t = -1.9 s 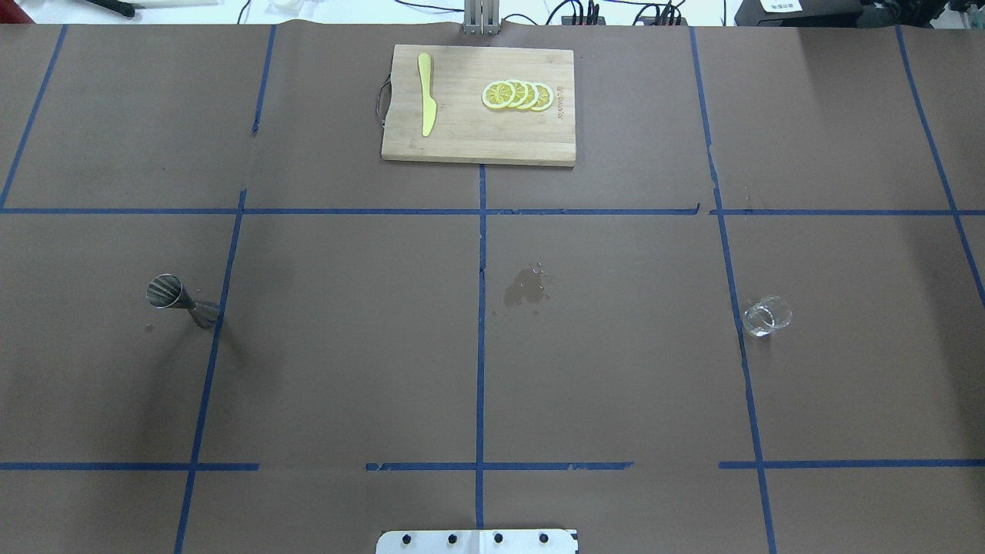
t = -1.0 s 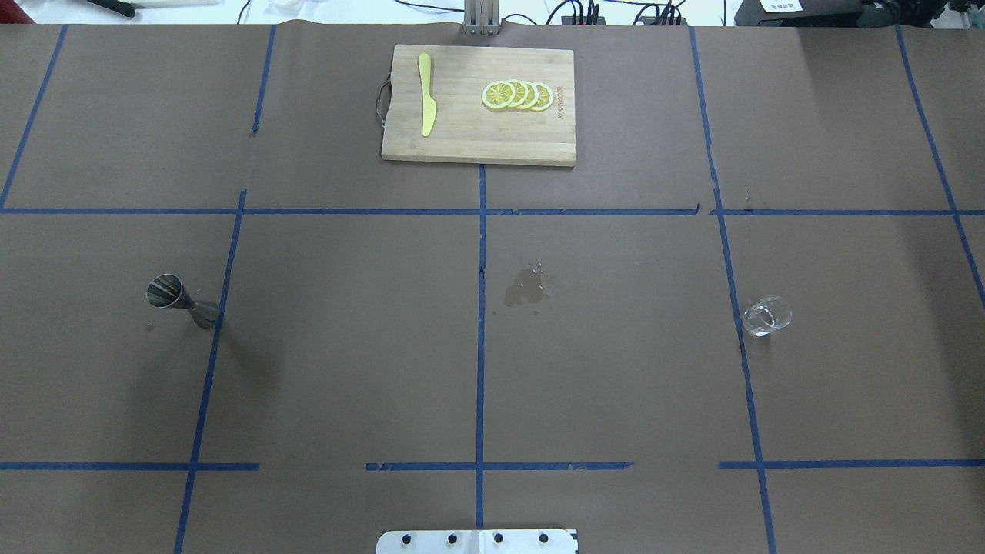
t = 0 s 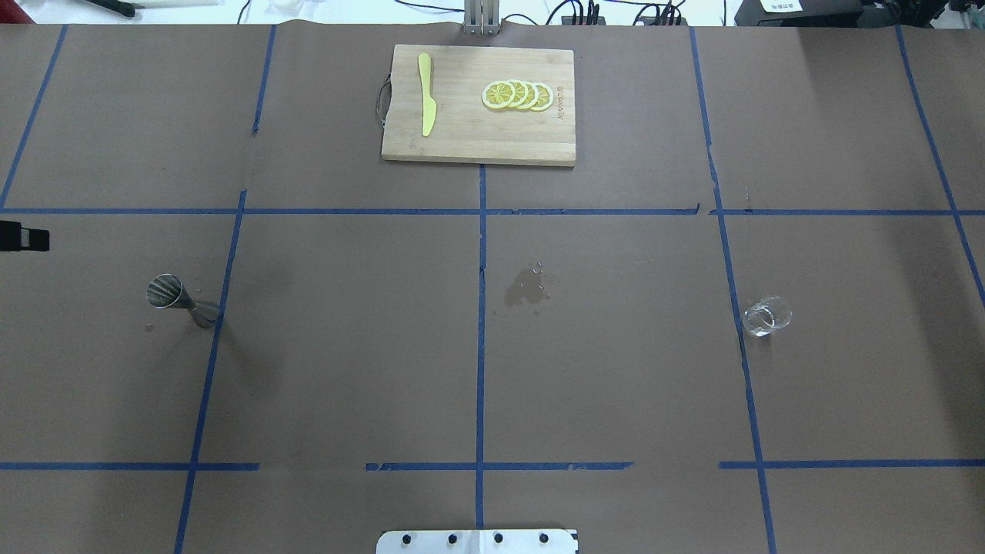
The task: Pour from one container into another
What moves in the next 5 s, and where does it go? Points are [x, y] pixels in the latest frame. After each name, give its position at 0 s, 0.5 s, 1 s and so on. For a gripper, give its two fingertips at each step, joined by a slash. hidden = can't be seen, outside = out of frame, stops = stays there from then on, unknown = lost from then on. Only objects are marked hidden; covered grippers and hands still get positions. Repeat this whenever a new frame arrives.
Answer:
robot's left gripper: outside/[39, 236] [64, 290]/[127, 284] [108, 350]/[174, 340] [153, 390]/[219, 370] [173, 380]/[234, 355] [141, 354]/[203, 332] [146, 349]/[208, 331] [150, 337]/[211, 322] [163, 307]/[225, 295] [160, 302]/[222, 290] [165, 295]/[222, 284]
robot's right gripper: outside outside outside outside [983, 196]/outside [908, 233]/[979, 248] [878, 255]/[951, 271] [870, 275]/[944, 285] [869, 296]/[941, 301] [844, 306]/[916, 308] [836, 311]/[908, 312]

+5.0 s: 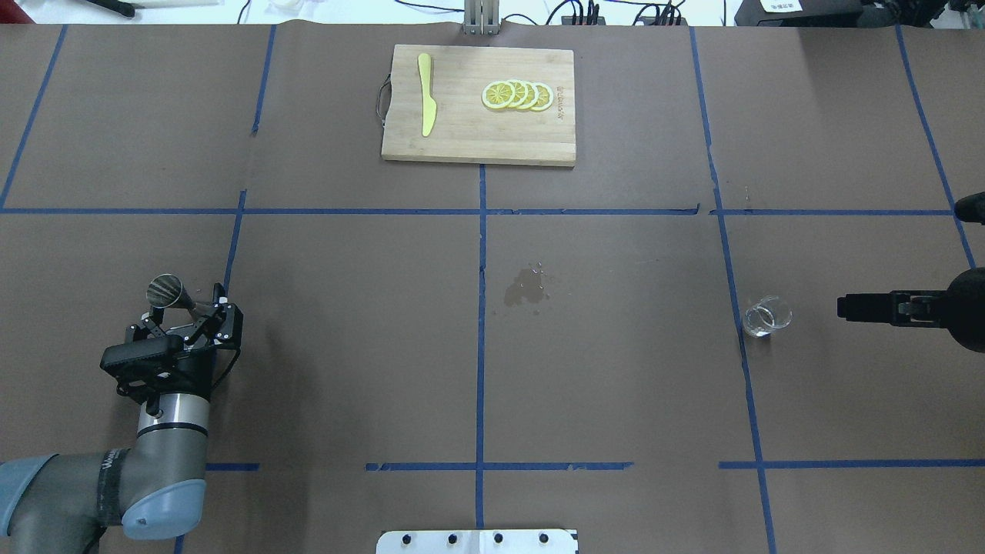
steel jigger: [185, 302] [193, 289] [205, 261] [215, 251] [234, 241] [244, 237] [269, 250] [292, 258] stops
robot's left gripper: [164, 295]/[221, 285] [191, 281]/[207, 279] [210, 250]/[224, 248] [221, 235]/[236, 235] [245, 229]/[259, 229] [254, 227]/[268, 228] [279, 240]/[292, 244] [309, 251]/[322, 256] stops
robot's right gripper: [836, 310]/[908, 312] [830, 316]/[902, 316] [821, 318]/[893, 316] [792, 324]/[859, 319] [774, 334]/[835, 325] [774, 329]/[832, 320] [757, 325]/[815, 316] [735, 324]/[790, 316] [736, 321]/[792, 313] [737, 321]/[791, 313] [729, 320]/[781, 313]

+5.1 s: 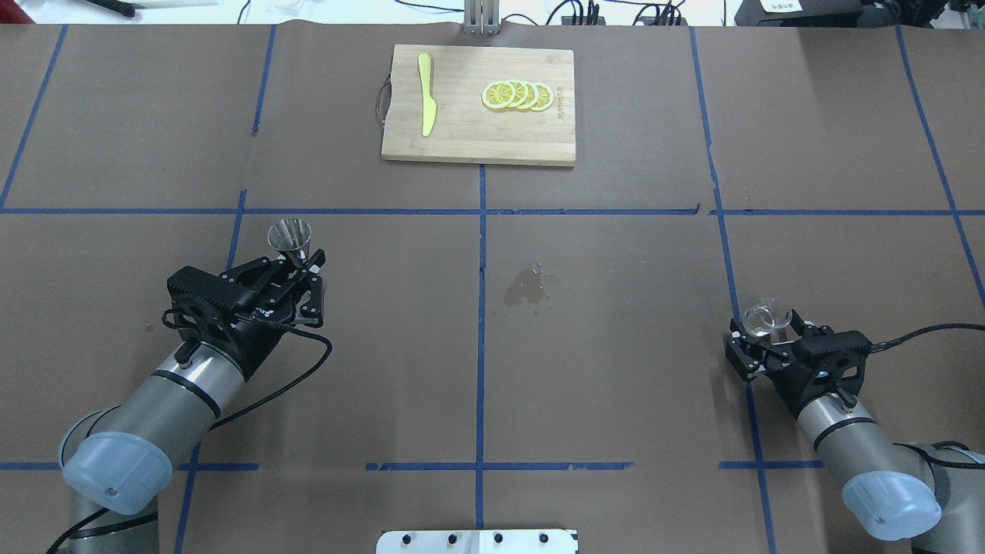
steel jigger: [299, 257] [299, 257] [299, 257] [324, 264] [372, 276] [421, 289] [448, 291] [469, 290] [483, 287] [491, 283] [494, 282]
small clear glass cup: [766, 317] [765, 315] [764, 307] [739, 289] [691, 264] [644, 240] [606, 224] [570, 212] [550, 207] [542, 207] [537, 212]
robot's left gripper: [309, 249]/[323, 254] [309, 249]/[322, 254] [308, 250]/[322, 255] [329, 255]/[342, 260] [383, 260]/[396, 266] [424, 282]/[436, 289] [454, 287]/[465, 296] [472, 290]/[482, 299] [483, 286]/[493, 295] [492, 283]/[503, 293] [494, 283]/[505, 292]
robot's right gripper: [729, 320]/[781, 313] [734, 316]/[776, 310] [738, 301]/[768, 297] [724, 282]/[754, 276] [674, 266]/[705, 254] [623, 251]/[653, 233] [563, 233]/[593, 209] [547, 228]/[572, 199] [539, 222]/[562, 190] [538, 221]/[559, 187] [531, 228]/[549, 193]

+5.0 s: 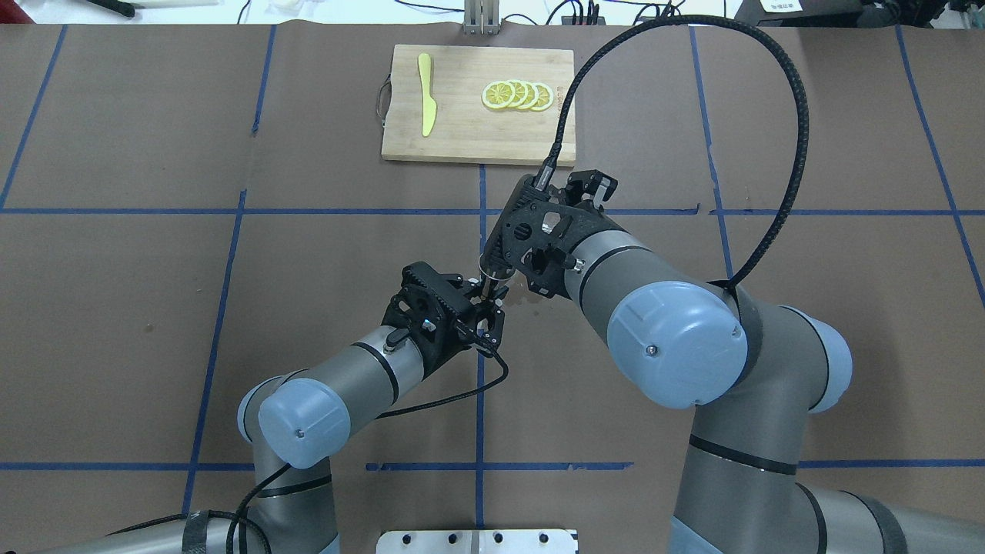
small clear glass cup: [537, 211] [533, 222] [526, 229] [520, 229] [514, 229] [511, 226] [515, 220] [514, 216] [512, 215] [508, 213] [507, 201]
robot's right gripper: [531, 227]/[550, 193] [523, 242]/[541, 208] [522, 247]/[537, 213] [520, 245]/[531, 210] [517, 238]/[524, 202] [523, 232]/[528, 196] [529, 224]/[532, 188] [530, 219]/[530, 183] [526, 220]/[527, 185] [521, 220]/[524, 184] [513, 208]/[524, 172]

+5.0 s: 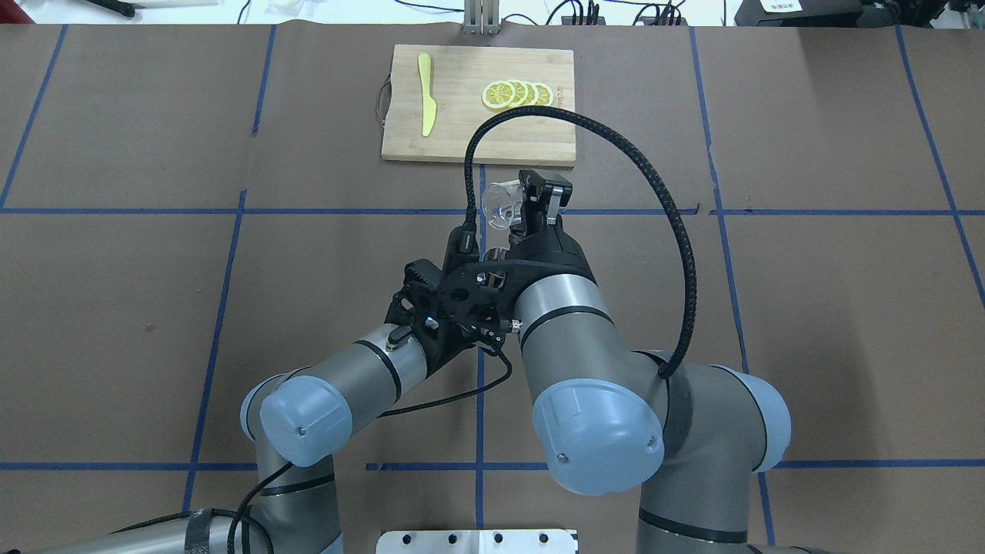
steel jigger: [494, 279] [495, 273] [484, 256] [399, 237] [277, 222] [194, 217] [129, 219] [122, 235] [145, 263] [158, 269] [171, 274]
small clear glass cup: [506, 203] [516, 175] [583, 147] [674, 153] [748, 182] [776, 197] [790, 207] [785, 212] stops
robot's left gripper: [499, 282]/[509, 291] [499, 278]/[510, 287] [489, 253]/[500, 262] [411, 236]/[422, 241] [279, 222]/[291, 225] [197, 206]/[211, 207] [139, 204]/[153, 203] [129, 219]/[142, 218] [149, 247]/[163, 246] [180, 259]/[193, 258] [185, 262]/[198, 262]
robot's right gripper: [513, 210]/[524, 174] [523, 175]/[545, 141] [595, 149]/[630, 123] [676, 167]/[714, 152] [733, 193]/[772, 193] [752, 202]/[786, 207] [754, 211]/[786, 213] [751, 216]/[782, 216] stops

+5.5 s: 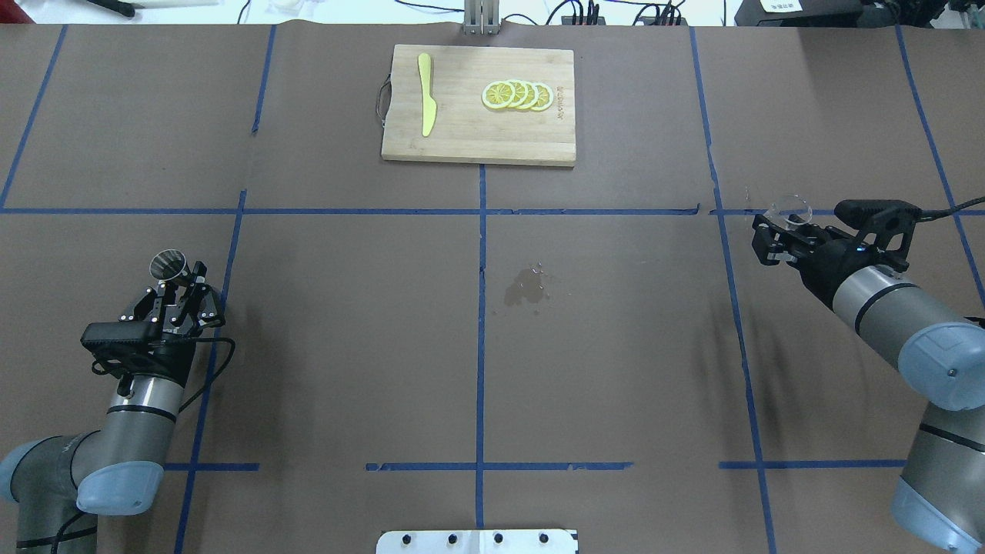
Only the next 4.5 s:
small clear glass cup: [788, 215] [792, 224] [788, 231] [788, 237] [790, 238] [783, 250] [766, 278] [764, 288] [765, 291] [772, 295]
robot's left gripper: [184, 263]/[202, 263] [182, 265]/[209, 265] [166, 270]/[221, 272] [147, 283]/[207, 291] [141, 314]/[198, 327] [137, 331]/[192, 345] [137, 325]/[193, 341] [129, 313]/[186, 331] stops
robot's right gripper: [756, 220]/[786, 220] [758, 228]/[788, 227] [755, 234]/[785, 234] [755, 238]/[785, 238] [757, 239]/[788, 239] [754, 253]/[784, 253] [741, 273]/[771, 273] [738, 283]/[767, 282] [739, 287]/[768, 286] [730, 292]/[780, 289]

